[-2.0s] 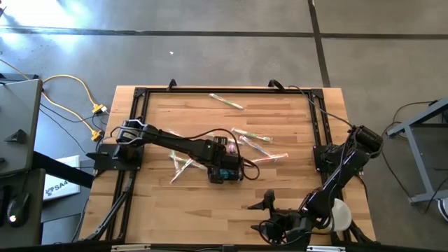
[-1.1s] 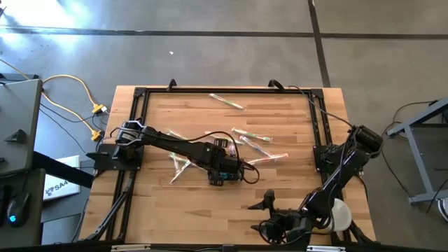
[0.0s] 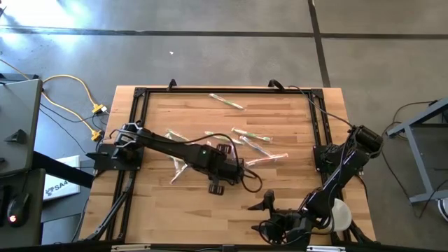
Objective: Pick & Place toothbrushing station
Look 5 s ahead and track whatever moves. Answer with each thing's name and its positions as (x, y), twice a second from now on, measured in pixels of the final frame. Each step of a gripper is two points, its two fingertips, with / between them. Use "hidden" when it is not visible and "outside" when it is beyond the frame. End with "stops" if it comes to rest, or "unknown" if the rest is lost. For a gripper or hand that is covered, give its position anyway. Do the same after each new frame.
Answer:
robot's left gripper: (227, 170)/(227, 170) (210, 167)/(210, 167) (191, 167)/(191, 167) (187, 161)/(187, 161) (190, 165)/(190, 165) (190, 166)/(190, 166) (190, 165)/(190, 165) (191, 165)/(191, 165) (191, 157)/(191, 161) stops
robot's right gripper: (252, 227)/(249, 209) (254, 229)/(251, 211) (253, 219)/(251, 202) (267, 176)/(267, 174) (273, 161)/(274, 155) (263, 162)/(263, 152) (260, 166)/(260, 157) (260, 166)/(260, 157) (255, 166)/(255, 157) (257, 166)/(257, 159) (258, 164)/(258, 164)

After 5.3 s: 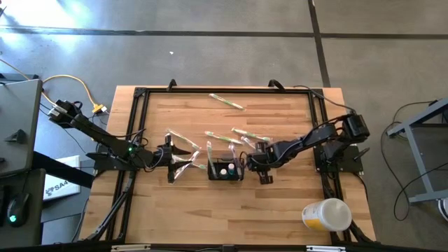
wrapped pink toothbrush: (266, 160) (267, 158) (267, 159) (264, 160) (267, 153) (254, 152) (250, 153) (247, 155) (245, 156) (244, 157) (241, 158)
robot's right gripper: (259, 163)/(259, 162) (262, 158)/(262, 158) (255, 160)/(255, 159) (248, 163)/(248, 163) (252, 154)/(252, 153) (241, 152)/(241, 152) (241, 154)/(241, 154) (238, 155)/(238, 155) stops

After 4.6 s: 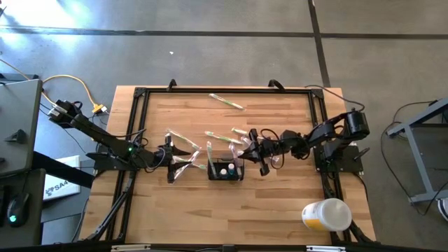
robot's left gripper: (191, 155)/(192, 162) (191, 155)/(192, 162) (191, 155)/(192, 162) (191, 155)/(192, 162) (191, 155)/(192, 162) (191, 155)/(192, 162) (190, 159)/(191, 166) (188, 163)/(190, 169) (185, 163)/(188, 169) (185, 165)/(187, 171) (184, 167)/(186, 171)
robot's right gripper: (237, 156)/(237, 156) (234, 156)/(234, 156) (233, 160)/(232, 158) (233, 162)/(232, 156) (235, 165)/(231, 155) (236, 162)/(234, 150) (244, 156)/(243, 144) (248, 164)/(246, 152) stops

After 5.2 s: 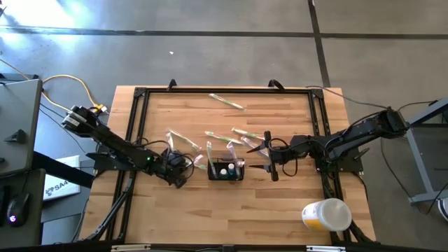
wrapped lilac toothbrush: (186, 168) (188, 168) (190, 160) (191, 160) (187, 165) (197, 177) (217, 188) (227, 185) (237, 183) (242, 181) (242, 179)
robot's left gripper: (186, 169)/(186, 170) (190, 168)/(190, 168) (188, 161)/(188, 161) (192, 160)/(192, 160) (189, 163)/(189, 164) (195, 167)/(195, 167) (223, 189)/(223, 189) (239, 185)/(239, 185) (243, 182)/(243, 182) stops
robot's right gripper: (248, 165)/(246, 153) (248, 166)/(246, 154) (248, 166)/(247, 154) (248, 166)/(247, 154) (248, 166)/(247, 154) (251, 169)/(248, 156) (260, 183)/(255, 169) (257, 188)/(254, 174) (250, 188)/(247, 174) (244, 188)/(242, 174) (242, 180)/(242, 179)

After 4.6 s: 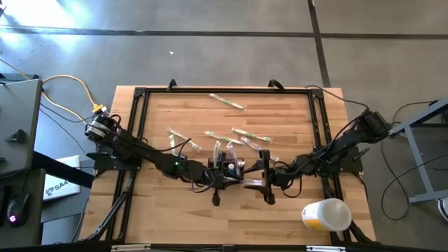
wrapped lilac toothbrush: (242, 181) (242, 178) (242, 178) (242, 177) (243, 176) (244, 176) (246, 178) (258, 179) (249, 159) (244, 159) (241, 158)
robot's left gripper: (243, 180)/(243, 181) (243, 179)/(243, 179) (243, 178)/(243, 179) (243, 178)/(243, 179) (243, 177)/(243, 179) (243, 170)/(243, 177) (241, 170)/(241, 181) (224, 174)/(224, 185) (209, 166)/(211, 176) stops
robot's right gripper: (244, 187)/(242, 174) (242, 180)/(242, 179) (241, 179)/(241, 179) (241, 180)/(240, 175) (241, 178)/(241, 177) (243, 179)/(243, 178) (244, 182)/(244, 181) (256, 182)/(255, 181) (246, 161)/(246, 160) (242, 160)/(242, 159) (238, 162)/(238, 161)

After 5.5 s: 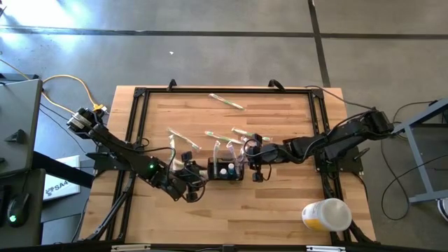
wrapped green toothbrush: (188, 166) (188, 166) (188, 166) (188, 166) (188, 166) hidden hidden hidden hidden hidden (183, 195)
wrapped pale green toothbrush: (174, 155) (174, 155) (174, 155) (174, 155) (174, 155) (174, 155) (174, 155) (171, 161) (168, 167) (169, 175) (174, 181)
robot's left gripper: (208, 170)/(210, 180) (209, 171)/(210, 181) (206, 175)/(206, 184) (195, 168)/(196, 177) (197, 168)/(196, 177) (197, 167)/(197, 175) (199, 168)/(197, 176) (196, 174)/(196, 174) (190, 181)/(190, 181) (190, 190)/(190, 190) (198, 198)/(198, 198)
robot's right gripper: (238, 162)/(239, 158) (238, 166)/(239, 156) (241, 169)/(241, 158) (246, 176)/(245, 164) (244, 173)/(244, 161) (248, 184)/(246, 172) (247, 182)/(247, 170) stops

